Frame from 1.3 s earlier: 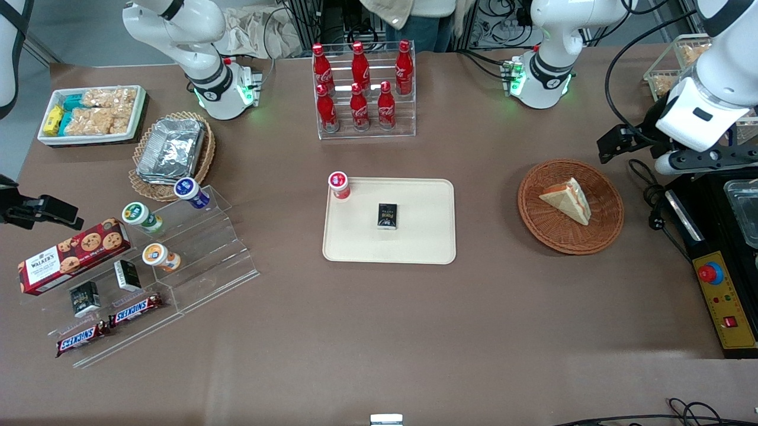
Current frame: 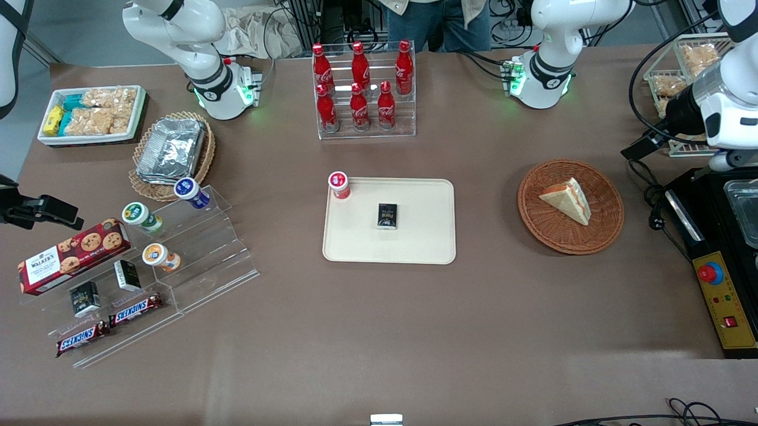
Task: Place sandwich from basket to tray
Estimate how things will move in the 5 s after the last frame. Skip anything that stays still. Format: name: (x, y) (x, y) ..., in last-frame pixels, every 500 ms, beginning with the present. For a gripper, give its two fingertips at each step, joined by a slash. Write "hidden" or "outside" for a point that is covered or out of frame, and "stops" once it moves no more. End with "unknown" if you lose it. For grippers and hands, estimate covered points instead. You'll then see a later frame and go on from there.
triangular sandwich: (567, 200) (567, 200) (567, 200) (567, 200) (567, 201) (565, 203) (529, 208) (494, 213) (458, 218) (443, 224) (439, 226)
right gripper: (623, 151)/(629, 159) (616, 149)/(624, 154) (593, 174)/(600, 179) (569, 199)/(577, 205) (564, 201)/(572, 208) (557, 202)/(566, 209) (522, 207)/(533, 212) (487, 212)/(501, 215) (451, 217)/(468, 218) (435, 229)/(452, 230) (435, 227)/(455, 228)

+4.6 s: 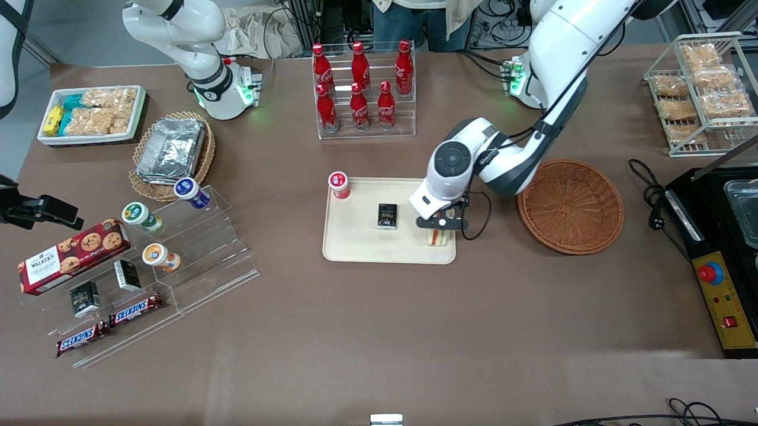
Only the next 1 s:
right gripper: (431, 232)/(449, 233) (437, 225)/(457, 227) (442, 219)/(464, 220)

